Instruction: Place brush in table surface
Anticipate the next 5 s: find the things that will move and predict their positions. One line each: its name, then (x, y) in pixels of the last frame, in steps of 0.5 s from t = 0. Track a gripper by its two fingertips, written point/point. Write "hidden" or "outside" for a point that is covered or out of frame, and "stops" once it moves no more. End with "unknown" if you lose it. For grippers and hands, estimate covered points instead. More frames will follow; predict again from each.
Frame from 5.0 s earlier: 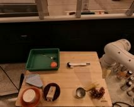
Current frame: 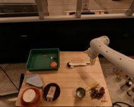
robot's right gripper: (91, 66)/(84, 54) (92, 65)/(84, 54) (92, 64)/(85, 54) (93, 65)/(85, 54) (94, 66)/(85, 56) (95, 67)/(86, 57) (96, 68)/(87, 59) (97, 68)/(87, 60) (98, 69)/(88, 61) (99, 69)/(89, 61) (100, 70)/(89, 62)

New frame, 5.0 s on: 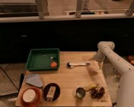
robot's right gripper: (100, 70)/(89, 62) (100, 70)/(89, 63) (100, 71)/(89, 63) (101, 71)/(90, 63) (101, 71)/(91, 64) (102, 71)/(91, 64) (103, 71)/(92, 64) (103, 71)/(92, 64) (101, 71)/(90, 63) (94, 70)/(84, 62) (87, 71)/(78, 63)

